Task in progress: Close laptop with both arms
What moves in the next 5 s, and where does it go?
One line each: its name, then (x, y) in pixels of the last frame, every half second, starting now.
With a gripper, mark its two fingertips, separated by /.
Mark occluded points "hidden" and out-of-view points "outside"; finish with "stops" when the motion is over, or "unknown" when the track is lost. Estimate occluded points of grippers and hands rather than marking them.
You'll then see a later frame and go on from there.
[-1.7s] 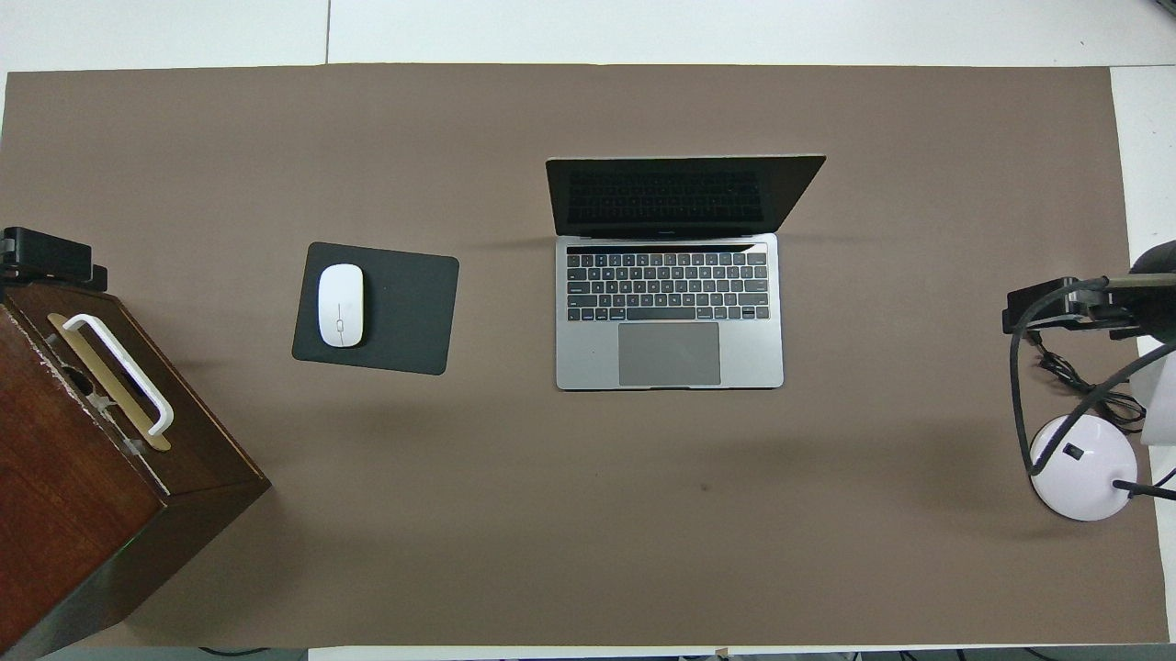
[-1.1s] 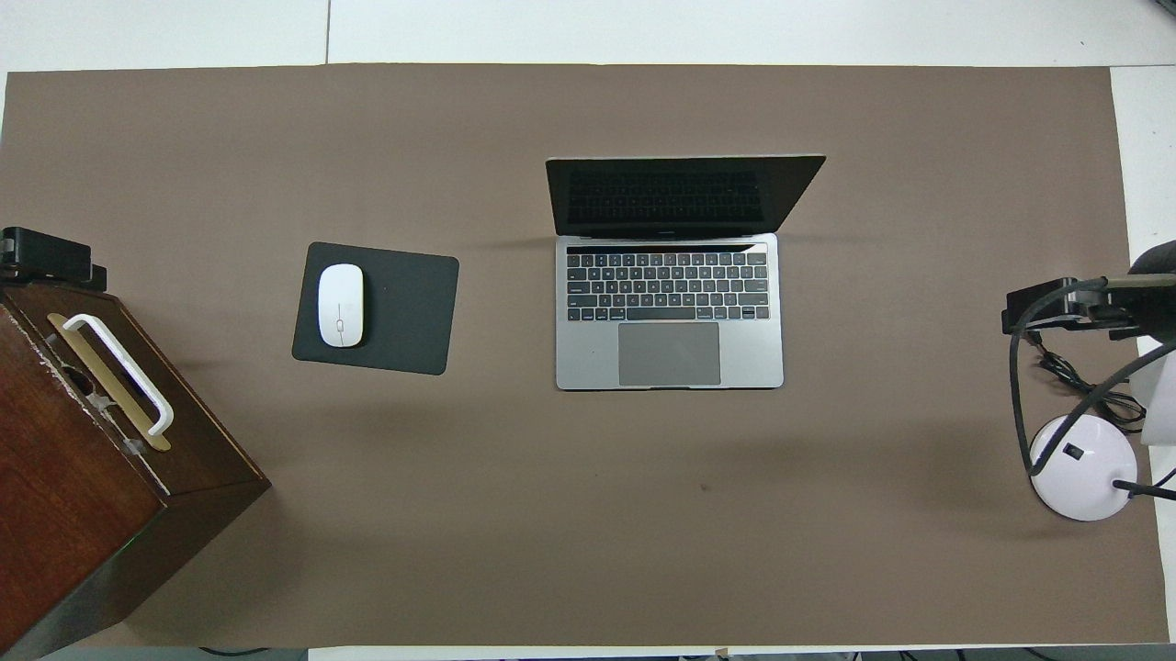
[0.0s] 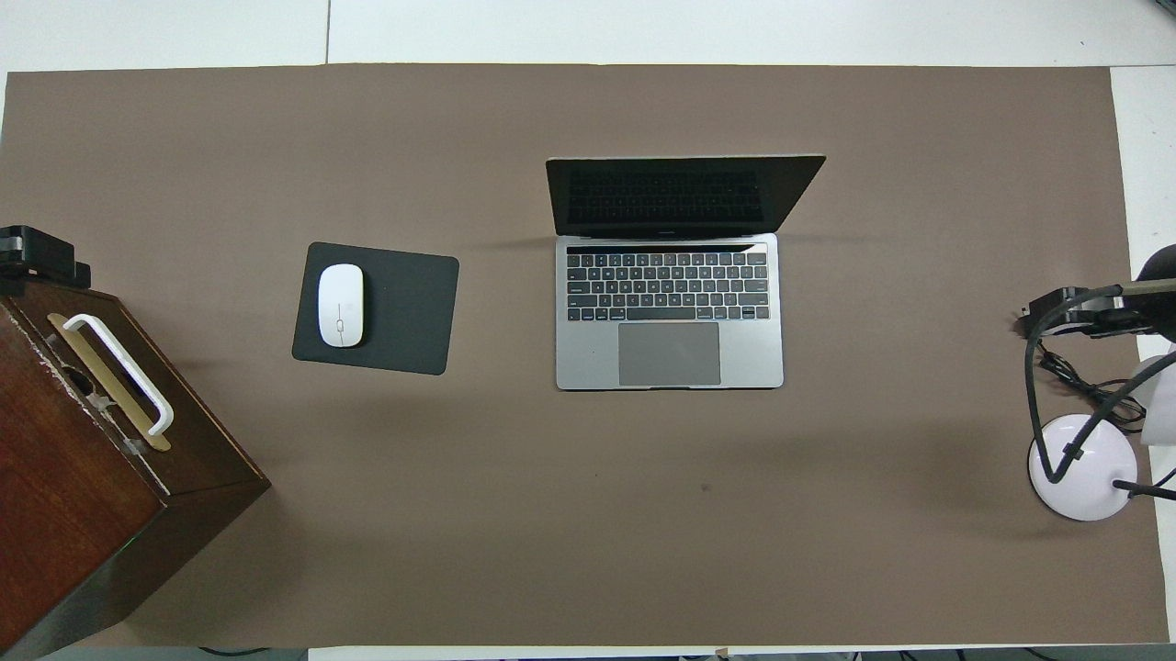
robot's left gripper: (65, 278)/(38, 282) (62, 278)/(61, 278) (134, 281)/(133, 281) (245, 290)/(244, 290) (335, 314)/(334, 314) (420, 340)/(419, 340) (491, 347)/(491, 347) (526, 343)/(525, 343) (557, 349)/(557, 349) (567, 350)/(567, 350) (574, 354)/(573, 353)
robot's right gripper: (1073, 326)/(1045, 326) (1062, 291)/(1061, 291) (1051, 288)/(1050, 288) (1042, 259)/(1041, 259) (971, 223)/(970, 223) (886, 196)/(885, 196) (851, 193)/(850, 193) (825, 198)/(824, 198) (842, 197)/(841, 197) (882, 172)/(881, 172) (926, 85)/(925, 85)

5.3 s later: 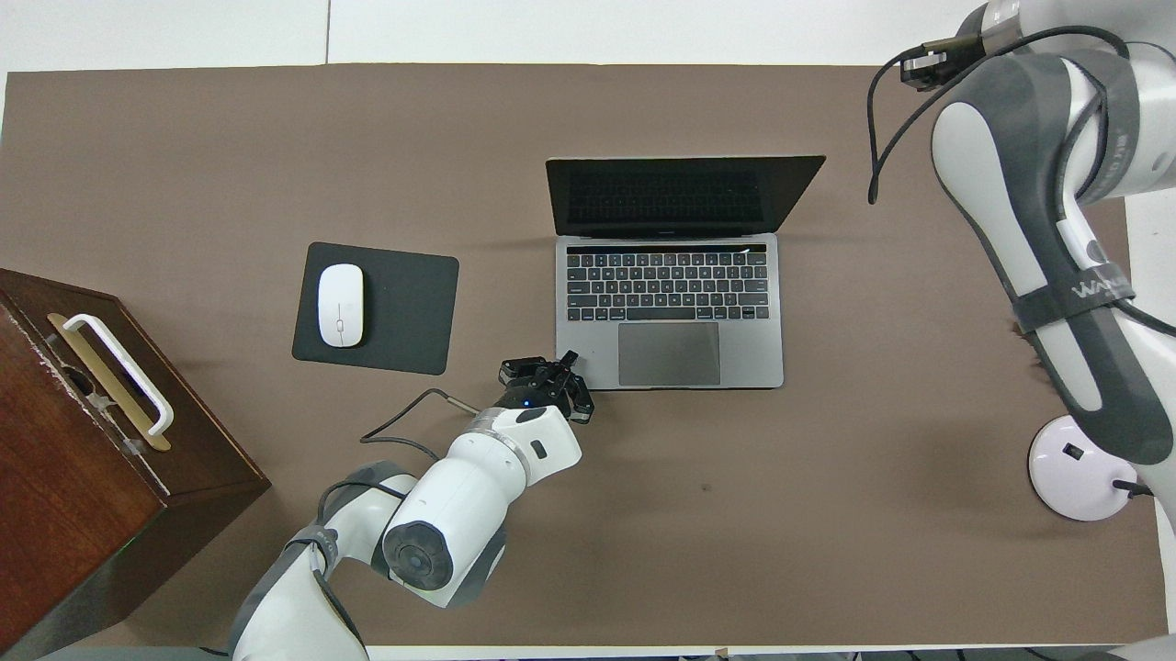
silver laptop: (674, 270) (674, 270) (674, 270) (674, 270) (674, 270) (674, 271) (674, 280) (674, 307) stops
robot's right gripper: (892, 41)/(891, 41) (780, 18)/(779, 18) (699, 19)/(698, 19) (675, 34)/(674, 34) (650, 55)/(649, 54) (657, 98)/(656, 98) (655, 187)/(654, 186) (703, 287)/(703, 286) (705, 337)/(704, 337) (701, 351)/(701, 351) (703, 359)/(702, 358)

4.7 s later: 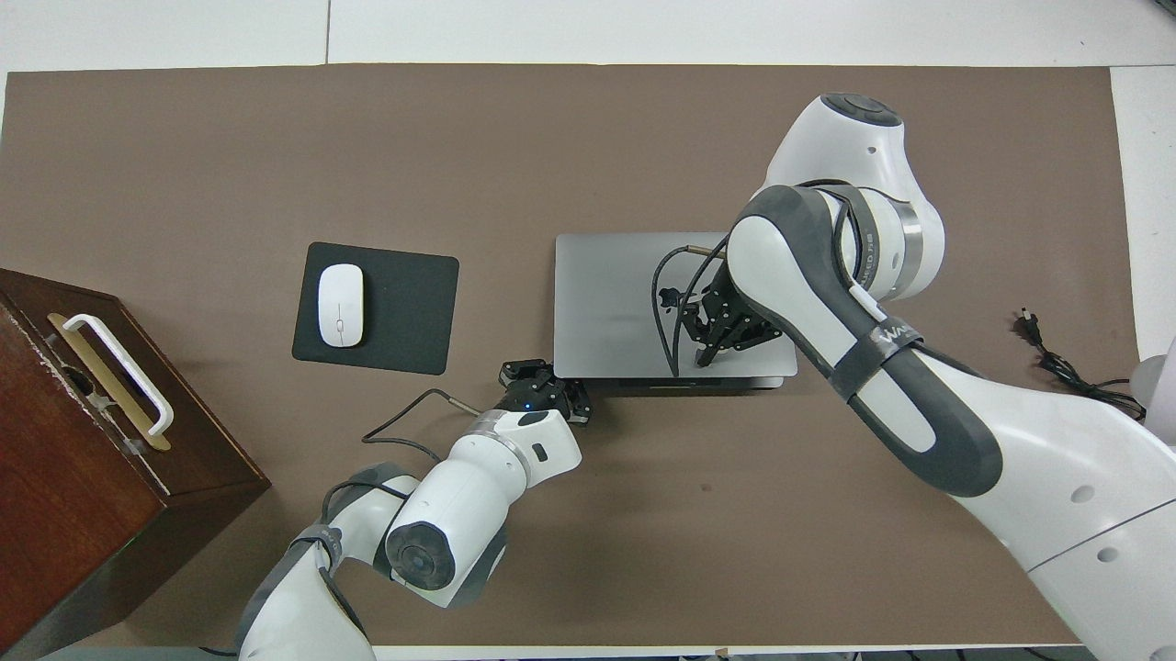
robot's left gripper: (574, 357)/(573, 357) (574, 357)/(573, 356) (573, 357)/(573, 356) (573, 356)/(572, 356) (573, 367)/(573, 367) (562, 381)/(561, 381) (529, 402)/(528, 402) (471, 375)/(471, 375) (341, 348)/(341, 348) (199, 325)/(198, 325) (159, 319)/(93, 313)
robot's right gripper: (702, 357)/(701, 357) (704, 356)/(704, 356) (732, 337)/(731, 336) (800, 305)/(800, 305) (931, 266)/(931, 267) (1017, 251)/(980, 261) (1101, 265)/(1002, 277) (1103, 322)/(1002, 325) (1100, 330)/(999, 332) (1108, 329)/(1006, 331) (1109, 323)/(1006, 325)

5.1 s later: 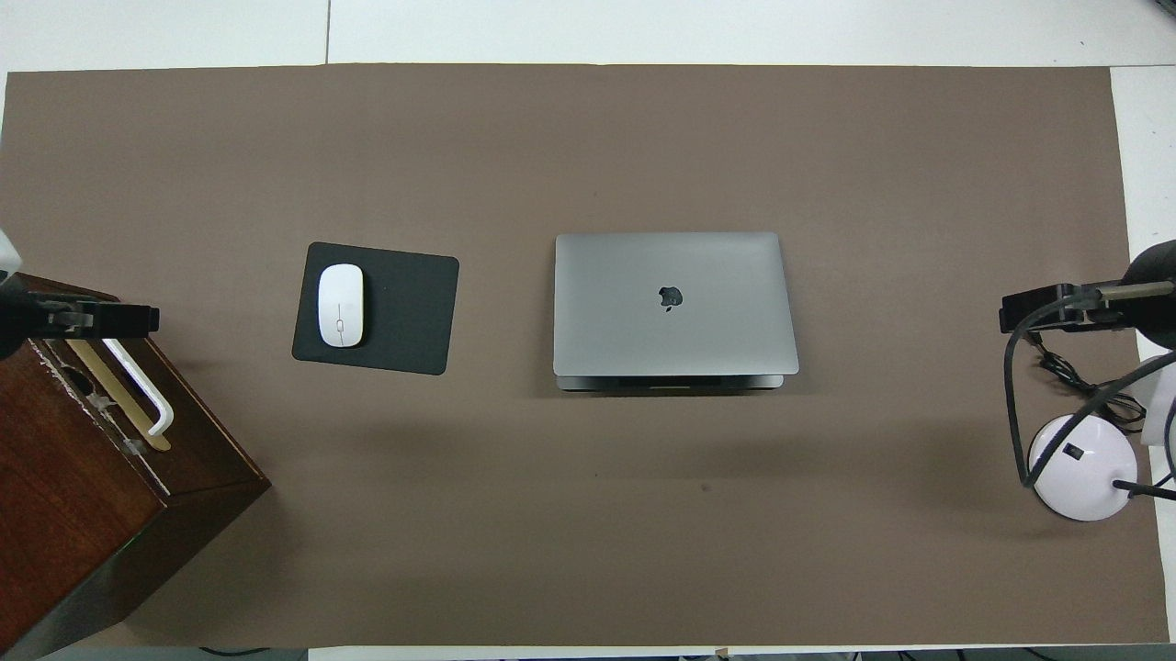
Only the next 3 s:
robot's left gripper: (149, 317)/(71, 312) (116, 301)/(19, 300) (55, 287)/outside (61, 286)/outside (71, 292)/outside (77, 292)/outside (83, 291)/outside
robot's right gripper: (1110, 318)/(1008, 321) (1134, 304)/(1027, 307) (1132, 314)/(1023, 306) stops

